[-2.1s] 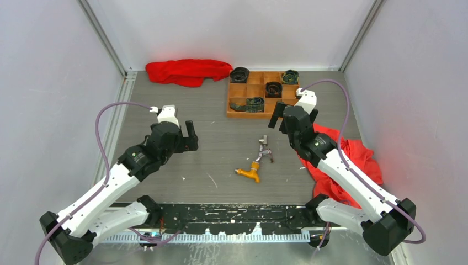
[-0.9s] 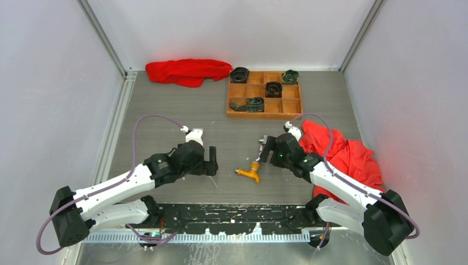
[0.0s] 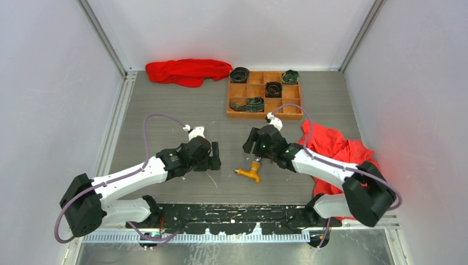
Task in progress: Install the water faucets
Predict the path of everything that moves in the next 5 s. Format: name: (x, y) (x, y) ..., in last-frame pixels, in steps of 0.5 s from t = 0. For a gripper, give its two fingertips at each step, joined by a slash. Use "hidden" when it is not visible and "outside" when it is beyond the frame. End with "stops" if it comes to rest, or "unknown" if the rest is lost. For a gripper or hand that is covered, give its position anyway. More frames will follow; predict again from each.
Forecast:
small silver tee fitting: hidden hidden (260, 142) (255, 145) (237, 145) (231, 146) (231, 146) (231, 146) (223, 129) (221, 120) (219, 120)
robot's left gripper: (199, 163)/(220, 162) (200, 162)/(220, 160) (200, 161)/(220, 160) (198, 160)/(219, 159) (206, 158)/(225, 156) (218, 155)/(231, 149) (226, 147)/(233, 143) (228, 147)/(230, 146) (221, 132)/(223, 131) (221, 124)/(222, 123) (219, 124)/(220, 124)
robot's right gripper: (245, 147)/(258, 150) (261, 140)/(275, 145) (260, 138)/(268, 140) (254, 141)/(259, 142) (235, 140)/(239, 141) (228, 142)/(232, 144) (227, 141)/(230, 143) (228, 139)/(234, 143) (241, 126)/(240, 131) (228, 127)/(226, 131) (224, 122)/(223, 125)

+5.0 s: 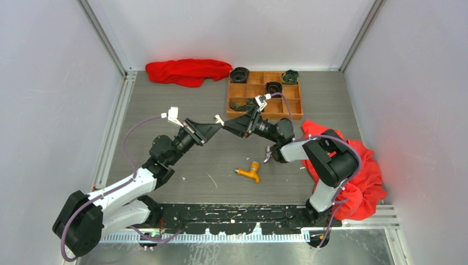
small silver tee fitting: (219, 120) (218, 122) (218, 126) (218, 132) (220, 138) (221, 144) (214, 141) hidden hidden hidden hidden
robot's left gripper: (219, 124)/(220, 123) (218, 126)/(219, 125) (217, 127)/(218, 126) (207, 130)/(216, 123) (217, 143)/(225, 137) (220, 144)/(222, 142) (214, 141)/(215, 140) (201, 142)/(204, 142) (197, 139)/(200, 139) (195, 136)/(206, 137) (189, 124)/(207, 124)
robot's right gripper: (224, 123)/(223, 125) (221, 121)/(219, 124) (218, 124)/(217, 126) (220, 128)/(219, 130) (222, 143)/(222, 144) (222, 145)/(222, 146) (229, 136)/(235, 140) (261, 135)/(277, 137) (269, 136)/(286, 139) (270, 140)/(287, 142) (267, 150)/(283, 153)

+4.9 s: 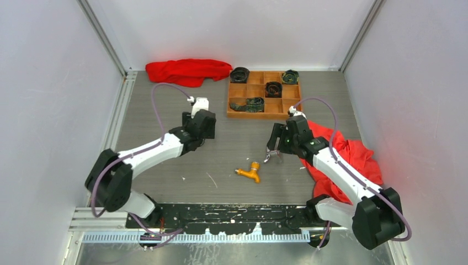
chrome lever faucet: (273, 155) hidden hidden hidden (244, 146) (238, 154) (235, 156) (234, 156) (234, 154) (236, 143) (237, 139)
robot's left gripper: (191, 127)/(208, 128) (182, 125)/(201, 123) (182, 138)/(202, 135) (185, 141)/(207, 138) (209, 140)/(226, 140) (223, 150)/(233, 152) (229, 156)/(231, 158) (228, 161)/(229, 162) (228, 159)/(229, 160) (231, 148)/(232, 148) (234, 145)/(234, 145)
robot's right gripper: (268, 145)/(284, 148) (259, 160)/(274, 162) (263, 155)/(270, 158) (262, 155)/(266, 156) (248, 152)/(252, 152) (236, 162)/(237, 160) (235, 165)/(236, 163) (234, 165)/(235, 163) (234, 163)/(235, 160) (245, 150)/(249, 144) (247, 146)/(247, 144)

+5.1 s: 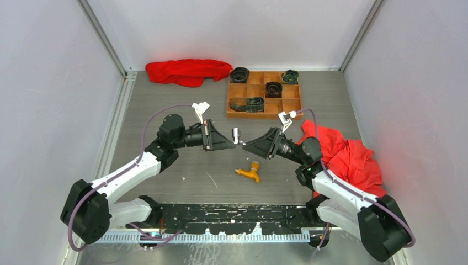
chrome lever faucet: (237, 138) (237, 137) (236, 139) (234, 142) (233, 144) (233, 146) (234, 146) (235, 146) (241, 145) (247, 144) (251, 147)
robot's left gripper: (234, 145)/(235, 145) (234, 145)/(235, 144) (231, 143)/(235, 141) (231, 142)/(235, 139) (235, 141)/(236, 140) (236, 140)/(237, 139) (237, 140)/(238, 139) (237, 140)/(239, 139) (233, 141)/(239, 138) (205, 139)/(220, 140) (192, 139)/(210, 143)
robot's right gripper: (243, 146)/(243, 144) (238, 144)/(238, 144) (237, 144)/(238, 144) (237, 150)/(237, 150) (234, 152)/(235, 151) (232, 152)/(234, 150) (229, 149)/(230, 148) (228, 151)/(228, 151) (229, 151)/(230, 151) (240, 149)/(243, 149) (243, 152)/(246, 152)

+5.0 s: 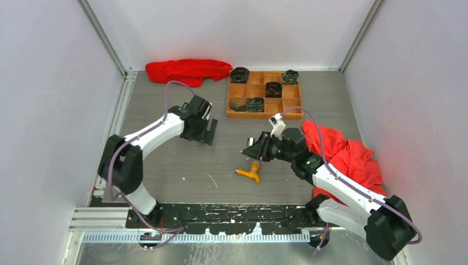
small silver tee fitting: hidden (202, 139) (203, 140) (208, 139) (221, 131) (221, 139) (216, 147) stops
chrome lever faucet: (251, 147) (252, 149) (253, 149) (253, 149) (252, 147) (244, 152) (238, 152) (237, 152) (236, 152) (235, 153) (232, 154)
robot's left gripper: (192, 139)/(210, 143) (198, 138)/(207, 140) (201, 139)/(207, 140) (206, 139)/(210, 139) (219, 132)/(222, 131) (220, 141)/(221, 139) (215, 149)/(215, 146) (214, 150)/(214, 147) stops
robot's right gripper: (243, 152)/(246, 152) (245, 154)/(249, 154) (246, 154)/(250, 154) (247, 154)/(250, 154) (244, 152)/(247, 151) (236, 160)/(238, 155) (232, 157)/(234, 151) (231, 153)/(233, 146) (229, 151)/(231, 144) (226, 154)/(228, 147) (223, 154)/(225, 147)

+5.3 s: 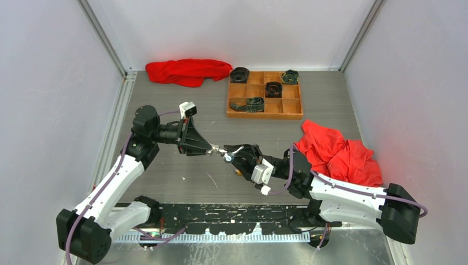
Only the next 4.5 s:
small silver tee fitting: (214, 150) (214, 151) (214, 151) (214, 150) (214, 148) (213, 146) (210, 146) (205, 146) (199, 146) (203, 148)
chrome lever faucet: (230, 154) (230, 154) (230, 155) (231, 155) (231, 151) (230, 148) (226, 145) (223, 142) (218, 137) (221, 138)
robot's left gripper: (212, 151)/(212, 148) (212, 153)/(212, 150) (213, 153)/(213, 150) (213, 153)/(213, 150) (214, 149)/(213, 147) (214, 148)/(213, 145) (213, 146)/(212, 143) (210, 146)/(209, 145) (204, 146)/(203, 147) (203, 147)/(203, 148)
robot's right gripper: (221, 153)/(223, 147) (220, 153)/(222, 147) (220, 154)/(222, 147) (220, 153)/(222, 147) (220, 149)/(223, 143) (218, 149)/(221, 142) (215, 148)/(218, 141) (213, 148)/(214, 141) (208, 145)/(208, 139) (208, 145)/(208, 140)

